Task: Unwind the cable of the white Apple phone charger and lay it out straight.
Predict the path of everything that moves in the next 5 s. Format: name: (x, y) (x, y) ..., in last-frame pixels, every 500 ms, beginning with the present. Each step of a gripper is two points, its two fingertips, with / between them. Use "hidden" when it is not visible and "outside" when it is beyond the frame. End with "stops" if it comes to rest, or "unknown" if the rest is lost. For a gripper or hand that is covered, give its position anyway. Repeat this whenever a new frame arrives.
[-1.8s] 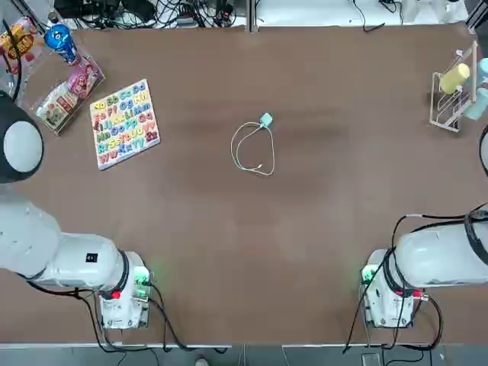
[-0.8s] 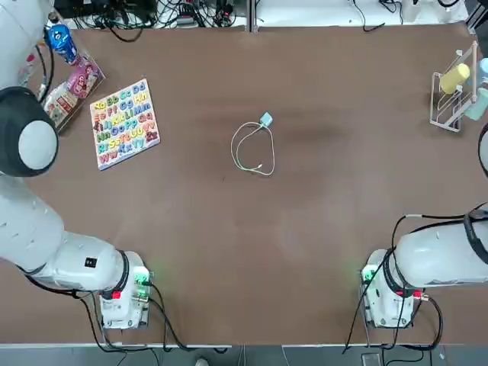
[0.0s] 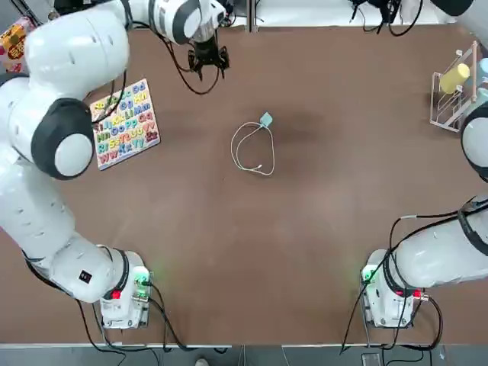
white phone charger with cable: (254, 145) (254, 145) (254, 145) (254, 145) (254, 145) (254, 144) (254, 143) (249, 142) (242, 140) (235, 140) (236, 145)
left gripper: (201, 82)/(223, 79) (217, 105)/(235, 104) (222, 120)/(238, 119) (226, 131)/(240, 131) (228, 137)/(239, 138) (231, 140)/(238, 140) (232, 139)/(235, 139) (223, 136)/(226, 136) (213, 128)/(216, 128) (202, 127)/(205, 128) (204, 138)/(207, 139)
right gripper: (352, 21)/(377, 34) (341, 27)/(364, 43) (340, 25)/(363, 42) (339, 25)/(361, 43) (339, 26)/(360, 44) (339, 26)/(360, 44) (339, 26)/(360, 44) (338, 28)/(359, 46) (332, 32)/(353, 50) (320, 41)/(341, 58) (301, 54)/(322, 69)

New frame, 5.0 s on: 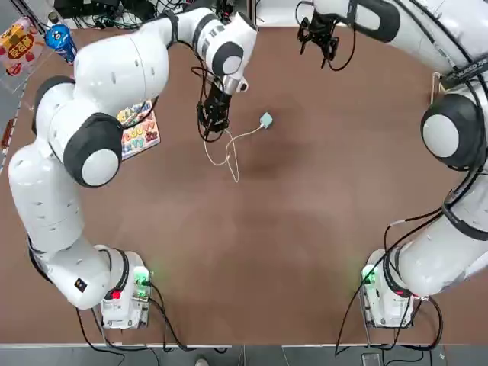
white phone charger with cable: (236, 145) (234, 148) (233, 145) (234, 137) (239, 145) (244, 158) (249, 169) stops
left gripper: (204, 138)/(207, 139) (199, 141)/(201, 142) (196, 134)/(199, 135) (201, 118)/(205, 118) (211, 137)/(215, 138) (222, 165)/(226, 166) (231, 188)/(235, 189) (230, 190)/(234, 191) (230, 191)/(233, 193) (231, 188)/(235, 190) (232, 186)/(236, 188)
right gripper: (301, 54)/(322, 69) (293, 64)/(313, 78) (290, 68)/(310, 82) (291, 67)/(310, 81) (283, 79)/(301, 91) (273, 95)/(290, 104) (264, 108)/(281, 115) (262, 113)/(278, 121) (259, 119)/(275, 127) stops

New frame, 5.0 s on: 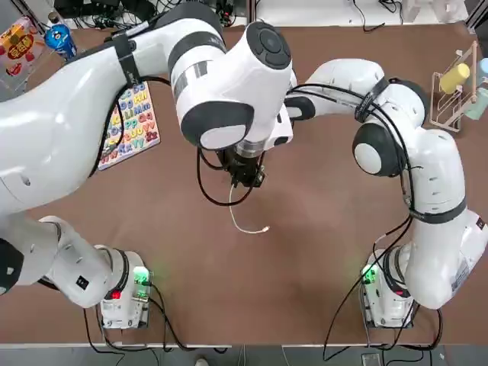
white phone charger with cable: (250, 172) (250, 171) (249, 172) (250, 165) (250, 157) (249, 141) (248, 132) (248, 127) (247, 131) (248, 133) (253, 155)
left gripper: (232, 186)/(236, 188) (233, 184)/(236, 185) (231, 183)/(235, 185) (231, 177)/(234, 179) (230, 170)/(233, 172) (226, 155)/(230, 157) (224, 144)/(227, 145) (223, 138)/(227, 139) (223, 139)/(227, 140) (225, 141)/(228, 143) (221, 139)/(234, 147)
right gripper: (259, 119)/(274, 127) (260, 119)/(274, 127) (262, 119)/(271, 125) (261, 111)/(271, 117) (261, 101)/(271, 106) (263, 83)/(273, 86) (266, 78)/(276, 80) (268, 77)/(278, 79) (264, 81)/(274, 82) (261, 80)/(277, 83) (266, 68)/(285, 72)

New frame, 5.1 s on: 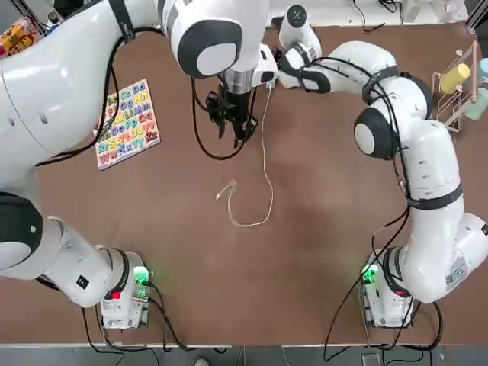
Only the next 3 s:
left gripper: (220, 139)/(236, 148) (201, 100)/(227, 104) (180, 64)/(211, 61) (140, 35)/(170, 29) (103, 21)/(133, 17) outside outside
right gripper: (268, 66)/(287, 69) (293, 45)/(314, 49) (330, 28)/(352, 30) (374, 22)/(399, 21) (392, 21)/(421, 21) (396, 16)/(425, 15) (399, 10)/(429, 9)

